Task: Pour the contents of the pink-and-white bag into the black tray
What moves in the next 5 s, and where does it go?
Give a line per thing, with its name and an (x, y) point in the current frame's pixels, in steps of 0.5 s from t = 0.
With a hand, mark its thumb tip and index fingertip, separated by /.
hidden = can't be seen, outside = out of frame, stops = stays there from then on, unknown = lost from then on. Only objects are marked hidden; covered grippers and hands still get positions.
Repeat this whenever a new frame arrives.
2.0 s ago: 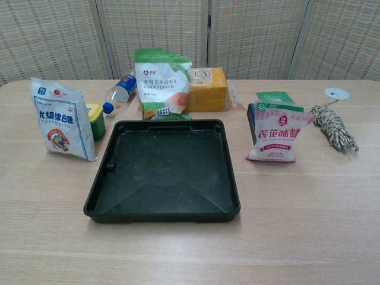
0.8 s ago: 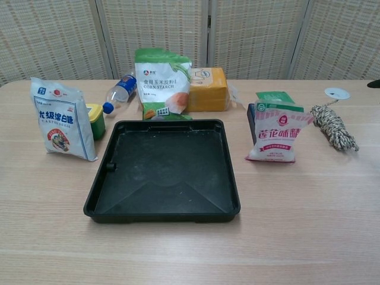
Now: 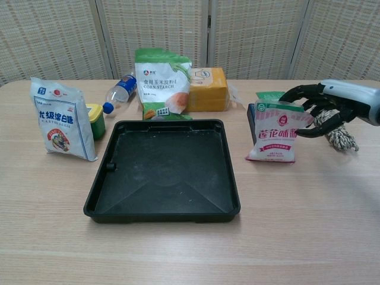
pink-and-white bag: (277, 132) (273, 134) (270, 123) (262, 126) (247, 138) (235, 146) stops
robot hand: (295, 132)/(279, 100) (270, 132)/(264, 106) (268, 113)/(269, 91) (258, 117)/(264, 95) (245, 125)/(234, 105) (226, 125)/(219, 87) (253, 144)/(244, 100) (262, 174)/(253, 121) (248, 175)/(241, 127) (241, 176)/(236, 131) (239, 174)/(239, 136)

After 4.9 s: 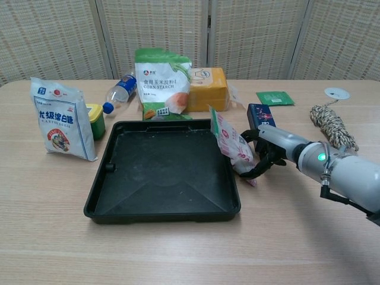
pink-and-white bag: (234, 145) (232, 142) (232, 121) (214, 105) (205, 108) (205, 113) (206, 116) (207, 114) (215, 115) (227, 115) (238, 123)
robot hand: (239, 175)/(239, 137) (238, 169)/(239, 133) (240, 149)/(239, 108) (232, 125)/(219, 86) (229, 121)/(210, 86) (234, 119)/(211, 87) (237, 117)/(211, 87) (239, 115)/(215, 86) (232, 133)/(225, 100) (230, 140)/(237, 109) (237, 148)/(247, 117)

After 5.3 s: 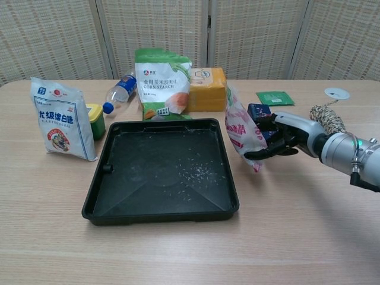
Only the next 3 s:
pink-and-white bag: (245, 130) (237, 137) (236, 143) (242, 143) (255, 142) (265, 143) (268, 144)
robot hand: (244, 156)/(253, 123) (238, 162)/(243, 129) (238, 162)/(240, 130) (250, 152)/(244, 118) (276, 141)/(263, 102) (313, 135)/(296, 94) outside

